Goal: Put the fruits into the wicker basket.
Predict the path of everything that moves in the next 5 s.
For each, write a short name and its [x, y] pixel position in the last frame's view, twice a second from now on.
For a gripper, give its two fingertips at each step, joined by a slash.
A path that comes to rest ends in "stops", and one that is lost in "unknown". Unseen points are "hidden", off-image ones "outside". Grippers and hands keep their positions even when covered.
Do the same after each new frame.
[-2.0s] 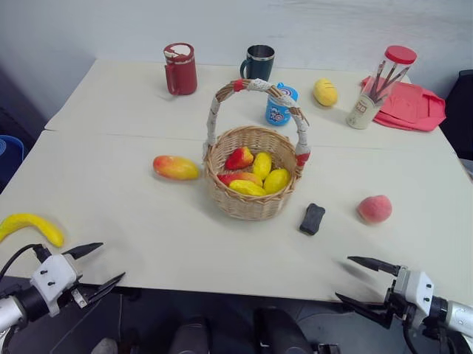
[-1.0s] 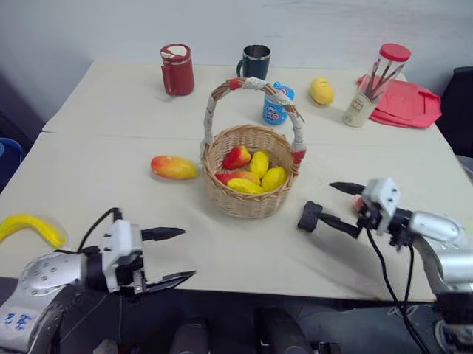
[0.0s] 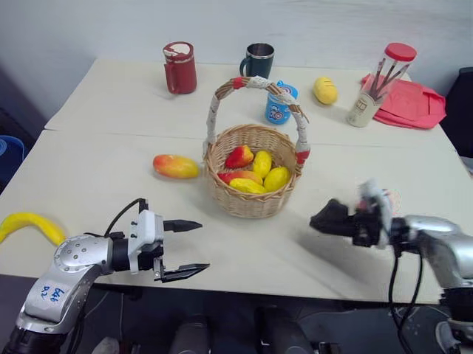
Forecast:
black and yellow sponge: [329, 216] [440, 195] [431, 203] [418, 211] [413, 219] [411, 217] [414, 219] [425, 221] [418, 218] [417, 218] [427, 224]
yellow banana: [32, 224] [28, 229] [27, 234] [28, 229] [31, 224] [31, 225] [53, 219] [158, 193] [237, 161] [261, 172] [268, 173]
red and yellow mango: [176, 167] [171, 167] [169, 169] [172, 168] [177, 167] [176, 167] [178, 166] [183, 164] [179, 166] [179, 165] [185, 164]
pink peach: [375, 206] [370, 203] [368, 201] [370, 204] [374, 208] [373, 207] [376, 208] [386, 209] [380, 206] [375, 204] hidden
wicker basket: [253, 158] [248, 157] [245, 157] [250, 158] [255, 159] [254, 158] [256, 158] [262, 157] [258, 156] [257, 157] [265, 158]
left gripper: [203, 226]/[210, 265] [214, 217]/[221, 257] [176, 215]/[190, 248] outside outside [38, 214]/[43, 223] [66, 215]/[74, 226] [143, 209]/[156, 221] [231, 155]/[238, 171] [172, 163]/[189, 188] [43, 209]/[75, 219]
right gripper: [314, 215]/[310, 224] [423, 195]/[420, 201] [425, 187]/[429, 196] [349, 200]/[351, 234] [297, 212]/[297, 261] [291, 203]/[290, 252] [292, 194]/[285, 240] [321, 183]/[305, 221] [320, 195]/[302, 234] [325, 192]/[308, 232] [333, 159]/[314, 208]

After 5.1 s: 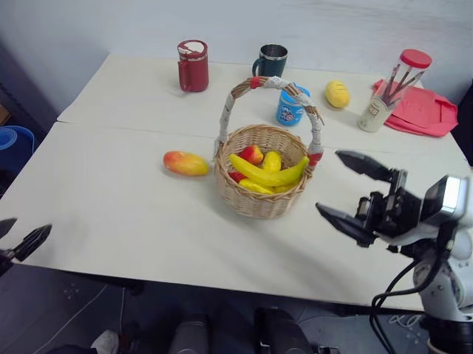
black and yellow sponge: [429, 225] [425, 221] [421, 218] hidden hidden hidden hidden [422, 220] [420, 218] [419, 217] hidden
yellow banana: [270, 173] [267, 172] [267, 170] [269, 170] [270, 170] [273, 168] [279, 166] [275, 168] [272, 167] [271, 166] [266, 166]
red and yellow mango: [186, 164] [183, 163] [182, 163] [183, 169] [202, 161] [256, 145] [252, 154] [245, 157] [242, 157] [241, 156] [237, 156]
pink peach: hidden [385, 210] hidden hidden hidden hidden [388, 209] [384, 208] [382, 206] [381, 205] [354, 194]
left gripper: [17, 218]/[52, 225] [144, 148]/[157, 176] [177, 151]/[183, 173] [178, 160]/[181, 173] [193, 150]/[196, 167] [239, 133]/[246, 151] [203, 138]/[214, 169] [186, 177]/[197, 212] [191, 194]/[202, 229] [206, 190]/[217, 226] [202, 192]/[213, 226]
right gripper: [335, 152]/[316, 204] [328, 159]/[314, 207] [303, 154]/[280, 197] [301, 145]/[278, 187] [300, 152]/[279, 191] [317, 147]/[292, 186] [360, 164]/[330, 197] [423, 246]/[411, 278] [429, 250]/[421, 276] [389, 184]/[365, 195] [361, 184]/[337, 200]

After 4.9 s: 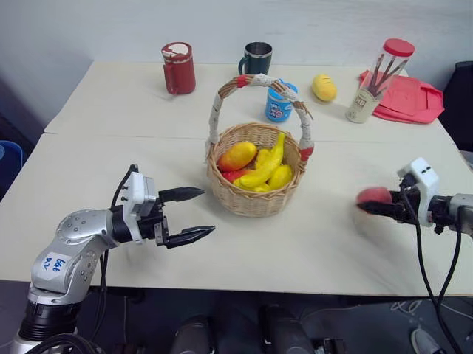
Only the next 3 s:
yellow banana: [266, 165] [268, 167] [266, 166] [265, 164] [266, 164] [303, 156] [354, 143]
red and yellow mango: [236, 156] [239, 157] [237, 157] [235, 157] [236, 157] [282, 148] [345, 134]
pink peach: [374, 201] [277, 169] [262, 166] [271, 173] [277, 176] [311, 173] [356, 165]
wicker basket: [257, 156] [259, 156] [257, 156] [255, 156] [257, 157] [300, 149] [361, 138]
left gripper: [205, 192]/[216, 227] [191, 191]/[204, 223] [187, 187]/[202, 218] [185, 183]/[201, 215] [186, 179]/[202, 211] [191, 175]/[207, 208] [197, 174]/[211, 206]
right gripper: [381, 191]/[356, 205] [284, 158]/[260, 181] [285, 142]/[264, 169] [322, 131]/[304, 161] [306, 136]/[297, 158] [325, 149]/[322, 156] [386, 145]/[381, 149]

